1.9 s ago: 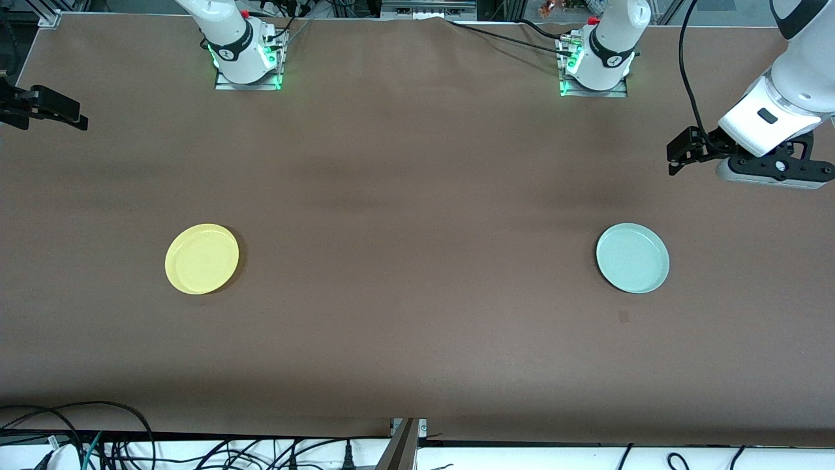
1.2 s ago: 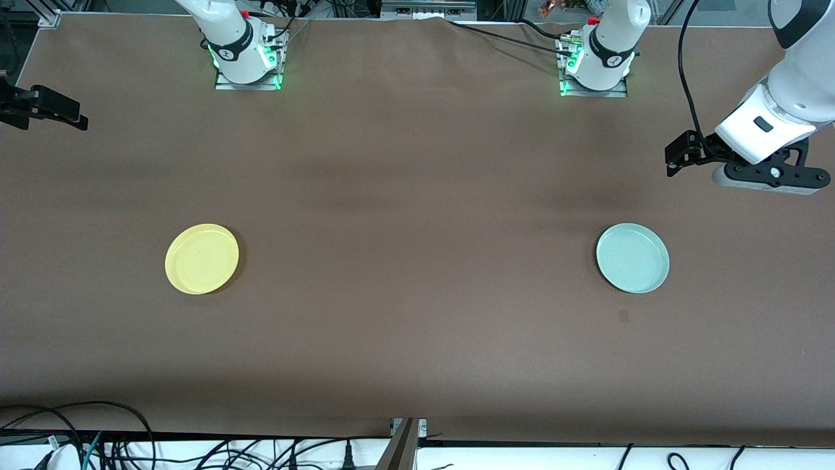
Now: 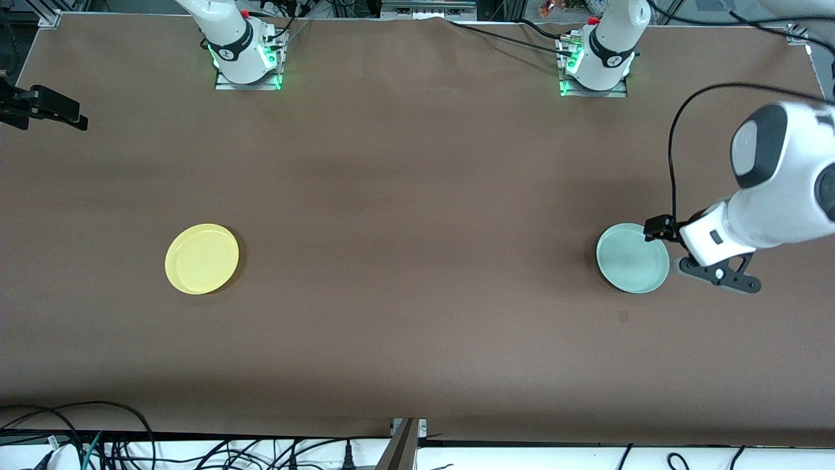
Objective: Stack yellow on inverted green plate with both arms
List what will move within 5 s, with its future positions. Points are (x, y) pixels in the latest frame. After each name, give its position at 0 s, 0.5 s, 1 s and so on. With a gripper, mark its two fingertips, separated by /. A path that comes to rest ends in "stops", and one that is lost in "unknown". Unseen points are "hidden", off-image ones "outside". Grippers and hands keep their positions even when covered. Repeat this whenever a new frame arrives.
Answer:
green plate: (633, 257) (633, 257) (633, 257) (630, 256) (618, 246) (583, 224) (530, 196) (507, 204) (485, 209) (469, 213) (459, 215)
robot's left gripper: (649, 238)/(692, 252) (656, 275)/(690, 291) (649, 269)/(676, 293) (649, 269)/(662, 281) (650, 273)/(651, 274) (611, 245)/(612, 246) (552, 211)/(552, 211) (527, 200)/(527, 200) (493, 196)/(493, 196) (471, 196)/(472, 195) (465, 197)/(465, 196)
robot's right gripper: (29, 124)/(83, 125) (28, 124)/(83, 125) (27, 124)/(81, 125) (27, 124)/(81, 125) (26, 123)/(80, 125) (23, 123)/(77, 125) (23, 123)/(77, 125) (21, 123)/(76, 125) (39, 147)/(90, 150) (70, 196)/(113, 199) (123, 241)/(159, 245)

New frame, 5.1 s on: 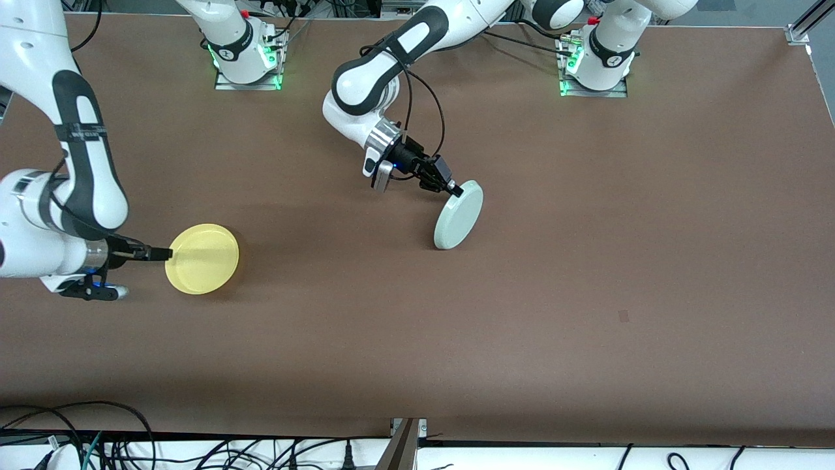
green plate: (458, 214) (447, 213) (438, 213) (432, 219) stops
yellow plate: (202, 259) (202, 259) (202, 259) (202, 258) (209, 257) (256, 251) (354, 236) (421, 217) (436, 210) stops
robot's left gripper: (462, 195)/(462, 195) (440, 194)/(446, 191) (401, 199)/(427, 196) (392, 215)/(428, 213) (468, 245)/(512, 246) (593, 238)/(647, 239) (676, 215)/(731, 210) (667, 197)/(719, 198) (664, 197)/(716, 199) (663, 198)/(716, 201) (653, 196)/(706, 200)
robot's right gripper: (133, 249)/(168, 253) (144, 250)/(176, 255) (149, 247)/(177, 252) (165, 248)/(178, 250) (172, 248)/(172, 248) (209, 249)/(210, 249) (333, 228)/(334, 228) (406, 201)/(407, 201) (402, 198)/(403, 199) (396, 202)/(401, 203) (374, 206)/(402, 213)

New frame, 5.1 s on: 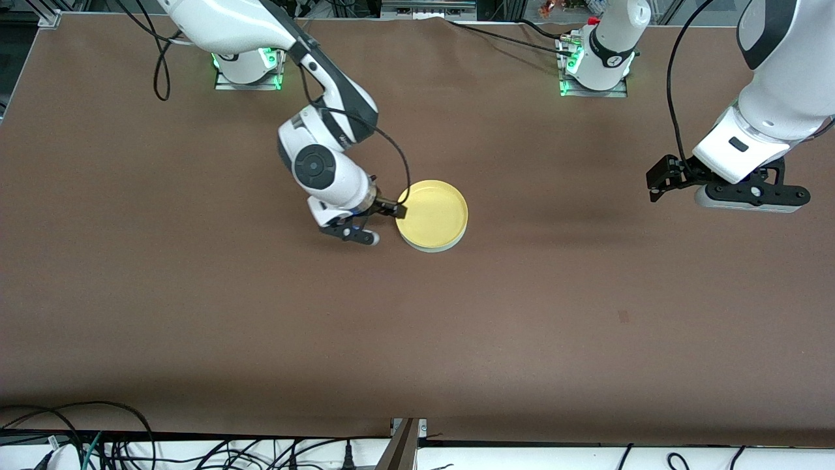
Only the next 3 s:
robot's right gripper: (364, 208)/(396, 216) (264, 241)/(303, 246) (157, 234)/(201, 237) (84, 148)/(134, 153) (53, 125)/(104, 133) (51, 119)/(101, 128) (57, 127)/(107, 136)

